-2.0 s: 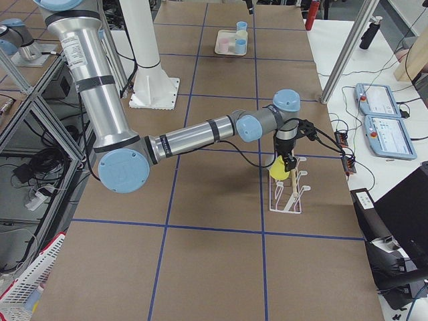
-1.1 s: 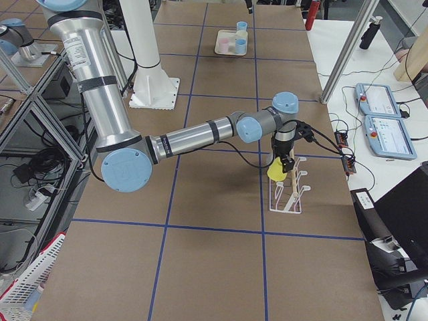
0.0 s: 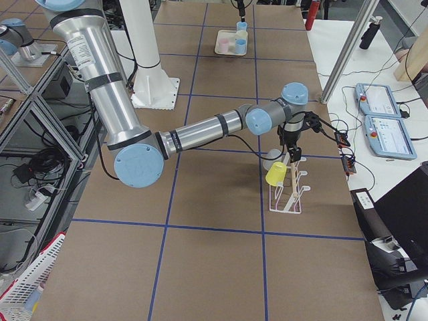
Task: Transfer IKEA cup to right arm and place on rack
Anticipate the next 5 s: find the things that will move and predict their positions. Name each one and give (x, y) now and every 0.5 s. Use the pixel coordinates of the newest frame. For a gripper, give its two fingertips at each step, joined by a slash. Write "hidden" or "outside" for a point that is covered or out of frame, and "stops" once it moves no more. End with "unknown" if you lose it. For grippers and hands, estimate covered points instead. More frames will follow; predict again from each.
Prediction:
pink cup: (224, 45) (224, 45) (224, 45) (224, 45) (224, 45) (222, 45) (225, 40) (228, 36) (229, 36) stops
robot's left gripper: (240, 17)/(242, 22) (229, 27)/(230, 33) (227, 31)/(228, 37) (224, 36)/(225, 41) (222, 39)/(222, 43) (220, 42)/(220, 42) (220, 34)/(220, 34) (226, 33)/(226, 33) (223, 37)/(223, 37) (223, 39)/(223, 39) (224, 34)/(225, 34)
robot's right gripper: (282, 145)/(292, 161) (284, 141)/(293, 158) (283, 140)/(292, 157) (283, 140)/(291, 157) (282, 140)/(290, 157) (281, 140)/(290, 157) (279, 127)/(286, 144) (271, 97)/(273, 115) (256, 73)/(256, 92) (236, 54)/(236, 73) (219, 40)/(219, 56)

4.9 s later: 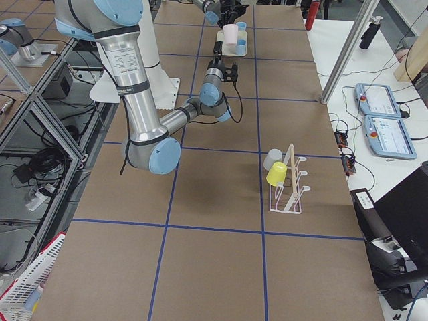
pink cup: (231, 35) (231, 24) (231, 22) (231, 22) (230, 21) (230, 21) (229, 20) (228, 19) (235, 38) (242, 57) (252, 89)
robot's left gripper: (224, 36)/(225, 36) (224, 26)/(224, 26) (224, 21)/(224, 21) (223, 21)/(224, 21) (222, 22)/(223, 21) (221, 22)/(222, 22) (221, 23)/(222, 23) (219, 24)/(221, 23) (216, 21)/(231, 14) (224, 29)/(236, 19) (232, 36)/(242, 30)
robot's right gripper: (221, 43)/(221, 59) (220, 32)/(220, 48) (223, 24)/(224, 39) (226, 20)/(226, 35) (227, 19)/(228, 34) (229, 19)/(229, 33) (230, 19)/(230, 32) (231, 19)/(231, 30) (232, 20)/(233, 30) (241, 47)/(243, 59) (250, 89)/(253, 102)

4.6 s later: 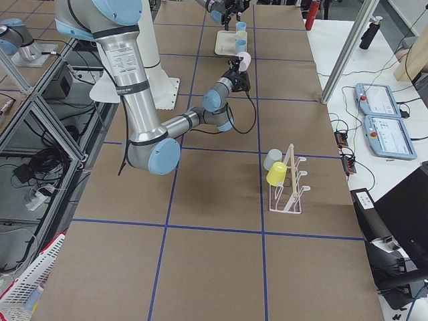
pink cup: (243, 62) (255, 98) (267, 135) (273, 156) (277, 173) (279, 182) (279, 185) (279, 188) stops
robot's left gripper: (226, 31)/(237, 22) (234, 38)/(243, 32) (241, 39)/(249, 36) (243, 39)/(251, 38) (244, 39)/(252, 38) (245, 39)/(253, 39) (245, 38)/(253, 38) (246, 37)/(253, 37) (242, 23)/(246, 27) (238, 16)/(238, 22) (239, 17)/(238, 23)
robot's right gripper: (242, 58)/(245, 70) (253, 97)/(257, 110) (265, 129)/(269, 142) (279, 149)/(284, 163) (281, 166)/(286, 180) (286, 170)/(290, 184) (283, 172)/(288, 186) (283, 172)/(288, 187) (284, 166)/(291, 186) (289, 149)/(295, 168) (289, 141)/(293, 159)

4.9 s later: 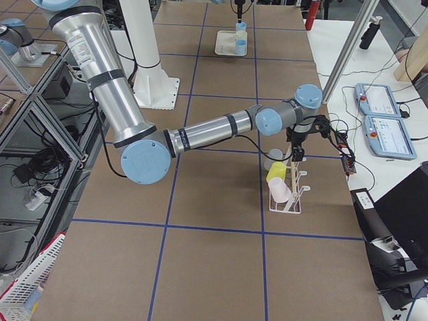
light blue cup: (241, 29) (241, 29) (241, 29) (242, 27) (246, 16) (250, 8) (256, 3) (251, 5) (245, 8) (239, 11) (233, 13)
robot's left gripper: (239, 17)/(238, 24) (240, 18)/(240, 24) (240, 19)/(240, 26) (240, 24)/(240, 25) (243, 16)/(243, 16) (248, 1)/(248, 1) outside (251, 10)/(252, 10) (248, 12)/(248, 12) (235, 14)/(235, 14) (227, 16)/(227, 16)
robot's right gripper: (289, 142)/(294, 160) (287, 138)/(292, 155) (287, 136)/(291, 154) (285, 131)/(289, 149) (281, 127)/(285, 144) (276, 100)/(279, 117) (266, 73)/(265, 90) (246, 42)/(244, 61) (228, 24)/(227, 43) (223, 15)/(222, 34) (219, 11)/(218, 30)

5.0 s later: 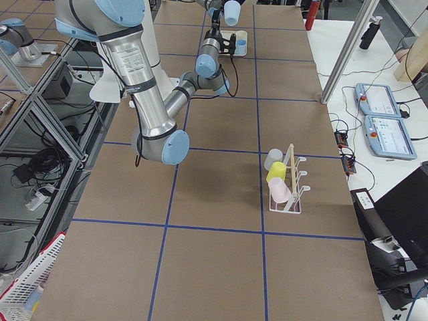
light blue cup: (232, 13) (229, 13) (226, 13) (224, 13) (223, 13) (223, 13) (228, 19) (240, 36) (253, 53) (267, 72) (288, 97)
robot's left gripper: (227, 16)/(227, 16) (223, 16)/(223, 16) (219, 15)/(219, 15) (216, 15)/(217, 15) (216, 16)/(217, 15) (216, 16)/(216, 16) (213, 13)/(219, 8) (230, 14)/(240, 2) (249, 16)/(256, 9) (257, 13)/(261, 10) (260, 13)/(263, 14)
robot's right gripper: (219, 11)/(218, 29) (219, 11)/(218, 29) (220, 9)/(220, 27) (221, 9)/(221, 27) (221, 9)/(220, 26) (221, 10)/(220, 23) (221, 10)/(221, 23) (229, 20)/(229, 33) (241, 46)/(244, 60) (271, 59)/(275, 73) (294, 79)/(300, 91)

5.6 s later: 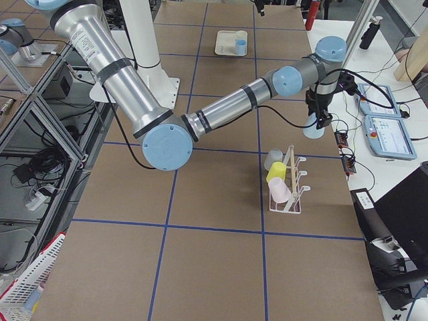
light blue cup: (314, 126) (315, 139) (315, 149) (311, 153) (307, 157) (303, 158) (302, 164) stops
robot's left gripper: (258, 14)/(261, 17) (256, 12)/(258, 16) (255, 12)/(257, 15) (255, 12)/(257, 15) (254, 12)/(257, 15) (254, 13)/(256, 16) (247, 16)/(250, 20) (241, 23)/(242, 28) (240, 27)/(241, 33) (239, 29)/(241, 34) (239, 33)/(240, 35)
robot's right gripper: (310, 115)/(318, 127) (318, 130)/(326, 142) (313, 140)/(322, 151) (309, 144)/(318, 155) (305, 147)/(313, 159) (300, 149)/(309, 160) (298, 143)/(310, 159) (297, 135)/(309, 150) (295, 130)/(307, 145) stops

